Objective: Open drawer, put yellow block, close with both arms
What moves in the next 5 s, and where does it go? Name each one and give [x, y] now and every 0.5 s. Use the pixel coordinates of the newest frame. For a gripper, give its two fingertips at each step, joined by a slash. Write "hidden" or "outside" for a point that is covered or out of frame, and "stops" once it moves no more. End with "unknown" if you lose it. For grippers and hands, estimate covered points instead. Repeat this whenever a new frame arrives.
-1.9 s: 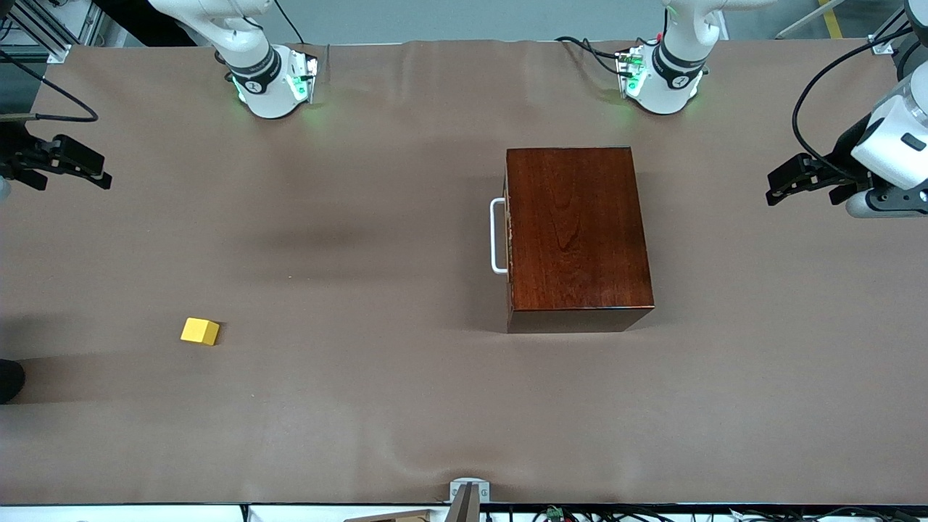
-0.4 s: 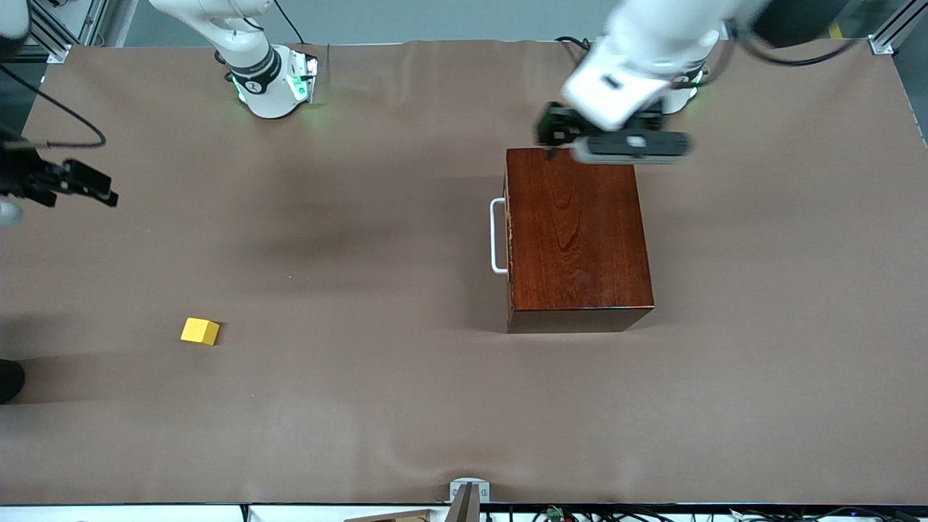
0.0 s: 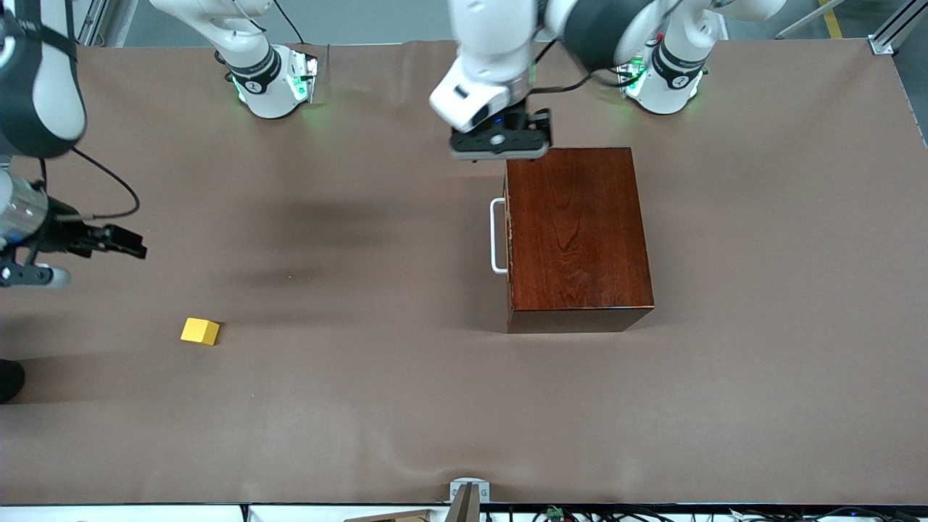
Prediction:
wooden drawer with white handle: [567, 238] [567, 238] [567, 238] [567, 238] [565, 238] [554, 238] [540, 238] [527, 238] [511, 238] [506, 238] [503, 238]
robot's left gripper: [476, 159]/[529, 158] [454, 199]/[499, 196] [451, 213]/[490, 210] [456, 226]/[494, 223] [459, 234]/[497, 230] [443, 237]/[482, 233] [425, 235]/[464, 233] [409, 233]/[450, 231] [395, 231]/[436, 230] [388, 229]/[429, 229] [399, 229]/[446, 224]
robot's right gripper: [92, 252]/[142, 253] [118, 302]/[166, 297] [145, 331]/[189, 326] [160, 334]/[200, 334] [172, 332]/[210, 336] [179, 334]/[216, 338] [184, 333]/[216, 336] [191, 334]/[213, 336] [177, 341]/[200, 336] [151, 350]/[175, 339] [132, 345]/[155, 327]

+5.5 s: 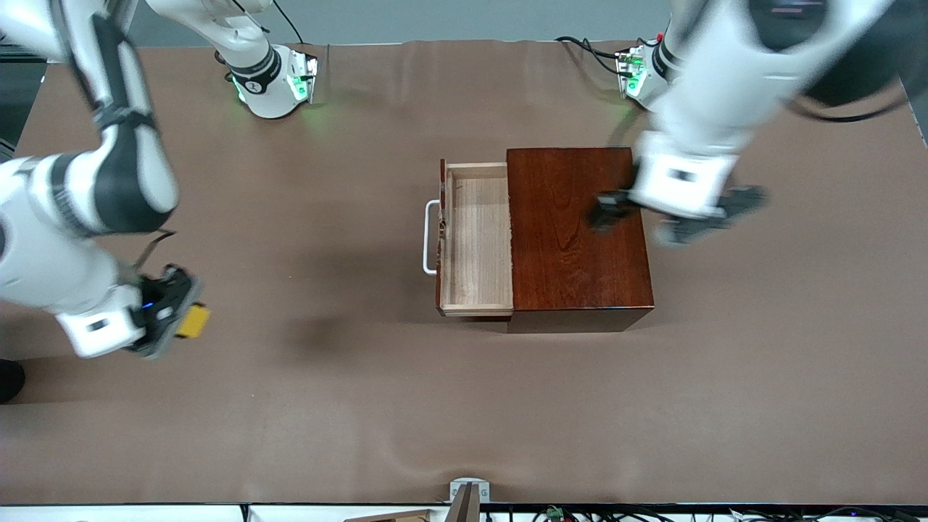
yellow block: [191, 320] [342, 274] [422, 243] [460, 236] [465, 245] [470, 247] stops
robot's left gripper: [602, 231]/[653, 208] [750, 221]/[802, 200] [770, 212]/[825, 201] [764, 211]/[824, 210] [773, 211]/[834, 212] [769, 215]/[830, 216] [765, 217]/[825, 218] [759, 217]/[819, 218] [696, 202]/[756, 213] [563, 137]/[614, 165] [451, 118]/[472, 165]
robot's right gripper: [183, 334]/[198, 307] [340, 289]/[343, 260] [452, 238]/[450, 213] [467, 252]/[464, 228] [474, 257]/[470, 235] [478, 255]/[473, 233] [480, 263]/[473, 225] [471, 256]/[467, 216] [351, 299]/[368, 253] [211, 320]/[246, 276] [111, 281]/[162, 246]

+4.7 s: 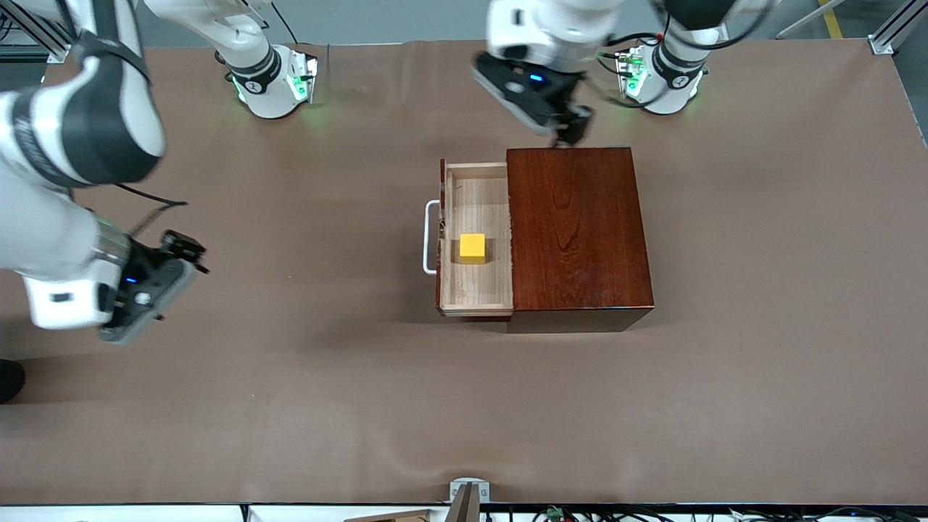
yellow block: [473, 248] [473, 248] [473, 248] [479, 248] [494, 248] hidden hidden hidden hidden hidden hidden
wooden drawer with white handle: [500, 238] [500, 238] [500, 238] [507, 238] [523, 238] [538, 238] [552, 238] [567, 238] stops
robot's left gripper: [511, 110]/[552, 147] [421, 148]/[431, 193] [420, 203]/[421, 242] [430, 219]/[428, 256] [443, 223]/[443, 261] [479, 228]/[480, 267] [503, 227]/[506, 267] [480, 225]/[484, 263] [465, 199]/[503, 227] [652, 204]/[716, 211] [753, 195]/[815, 193]
robot's right gripper: [163, 314]/[204, 271] [88, 251]/[144, 227] [56, 202]/[113, 189] [81, 173]/[138, 170] [83, 169]/[141, 168] [81, 167]/[139, 166] [73, 170]/[132, 169] [63, 173]/[124, 172] [51, 163]/[112, 165] [14, 165]/[79, 163] [27, 153]/[93, 154]

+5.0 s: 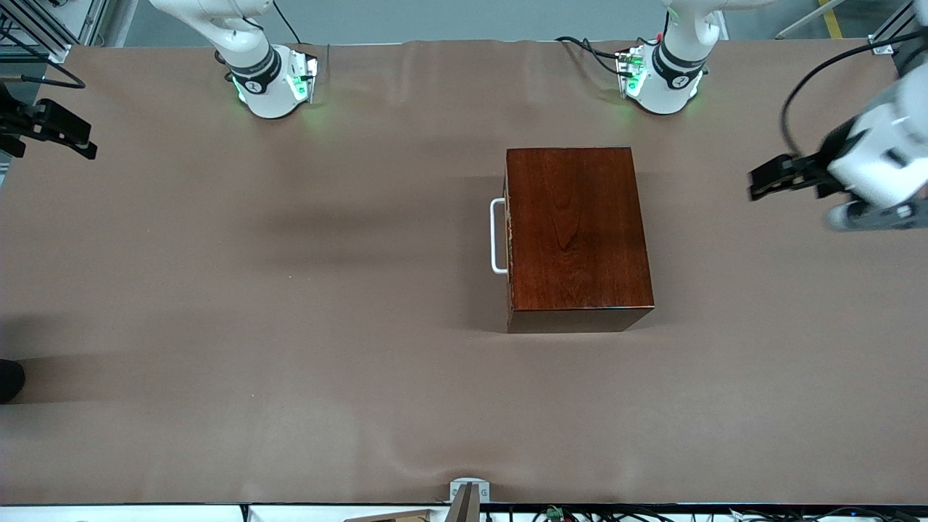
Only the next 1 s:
robot's left gripper: [753, 195]/[815, 193] [778, 177]/[836, 175] [770, 187]/[829, 185]
robot's right gripper: [27, 153]/[93, 154] [13, 150]/[79, 155] [47, 171]/[108, 170]

